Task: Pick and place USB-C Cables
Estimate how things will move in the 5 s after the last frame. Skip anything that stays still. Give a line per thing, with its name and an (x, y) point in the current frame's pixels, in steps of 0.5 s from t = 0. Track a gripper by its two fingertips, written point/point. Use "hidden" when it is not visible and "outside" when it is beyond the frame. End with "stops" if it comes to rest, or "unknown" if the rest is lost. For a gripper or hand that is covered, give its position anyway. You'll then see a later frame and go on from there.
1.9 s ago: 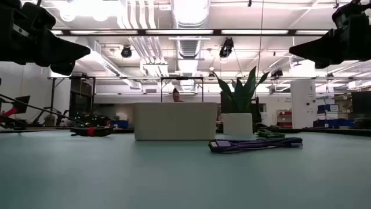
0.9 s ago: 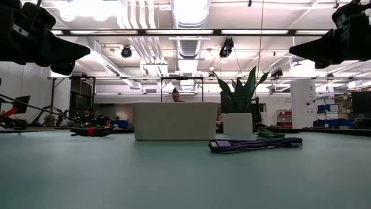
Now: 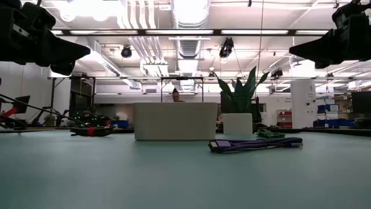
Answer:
robot's left gripper: (89, 55)/(88, 55) (88, 55)/(88, 55) (88, 55)/(88, 55) (88, 55)/(88, 55) (88, 55)/(88, 55) (89, 55)/(88, 55) (90, 53)/(89, 53) (89, 54)/(89, 53) (93, 46)/(93, 46) (95, 51)/(94, 51) (96, 56)/(96, 56)
robot's right gripper: (290, 60)/(290, 60) (290, 60)/(290, 60) (290, 60)/(290, 60) (290, 60)/(290, 60) (290, 60)/(290, 60) (290, 55)/(290, 55) (289, 50)/(289, 50) (288, 42)/(288, 42) (291, 10)/(291, 10) (282, 14)/(282, 14) (280, 6)/(280, 6)

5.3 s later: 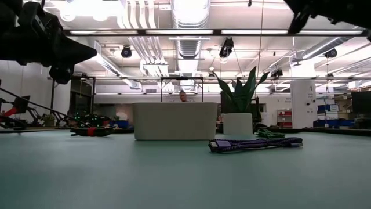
robot's right gripper: outside (239, 21)/(239, 21) (253, 55)/(253, 55) (254, 56)/(254, 56) (246, 65)/(246, 65) (238, 68)/(238, 68) (246, 70)/(246, 70) (267, 99)/(267, 99) (274, 115)/(274, 115) (269, 115)/(279, 115) (268, 118)/(282, 118)

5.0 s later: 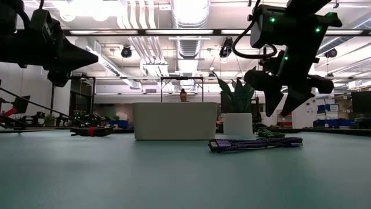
green coiled USB-C cable: (270, 134) (270, 134) (270, 134) (271, 134) (271, 134) (273, 135) (275, 135) (278, 135) (280, 134) (282, 134) (281, 121)
robot's right gripper: (268, 118)/(282, 118) (263, 119)/(281, 119) (262, 137)/(280, 136) (260, 139)/(279, 138) (262, 142)/(279, 141) (265, 143)/(274, 142) (268, 143)/(271, 142) (269, 143)/(270, 143) (269, 143)/(270, 143) (272, 138)/(273, 138) (271, 131)/(273, 131)

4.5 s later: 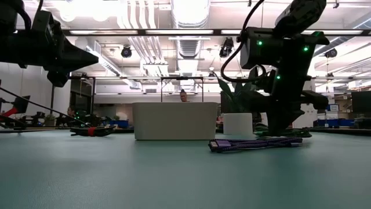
green coiled USB-C cable: (282, 134) (281, 120) (280, 107) (272, 91) (256, 71) (236, 49) (220, 38) (205, 30) (195, 44) (180, 48) (170, 61)
robot's right gripper: (272, 138)/(274, 138) (271, 130)/(272, 130) (269, 112)/(270, 112) (266, 99)/(267, 100) (248, 80)/(249, 80) (225, 50)/(226, 51) (204, 34)/(205, 35) (194, 33)/(195, 33) (187, 47)/(187, 47) (171, 48)/(171, 48) (165, 67)/(165, 68)

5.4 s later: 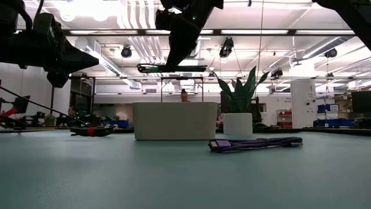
green coiled USB-C cable: (172, 69) (172, 70) (171, 71) (171, 71) (173, 75) (179, 87) (180, 92) (178, 95) (175, 101) hidden hidden
robot's right gripper: (166, 72)/(166, 72) (167, 73)/(167, 74) (165, 74)/(165, 74) (165, 74)/(165, 74) (166, 77)/(166, 77) (173, 92)/(174, 93) (173, 95)/(173, 95) (173, 97)/(173, 97) (171, 103)/(171, 103) (170, 112)/(171, 112) (166, 114)/(167, 114)

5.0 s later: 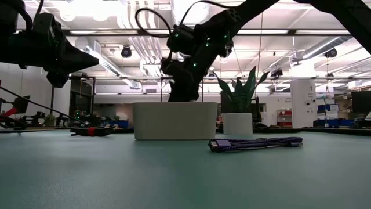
robot's right gripper: (166, 114)/(167, 114) (170, 124)/(170, 124) (170, 124)/(170, 124) (172, 125)/(172, 126) (174, 128)/(175, 128) (170, 122)/(171, 122) (173, 107)/(173, 108) (173, 121)/(174, 121) (173, 129)/(173, 129) (172, 132)/(172, 132) (171, 132)/(171, 132)

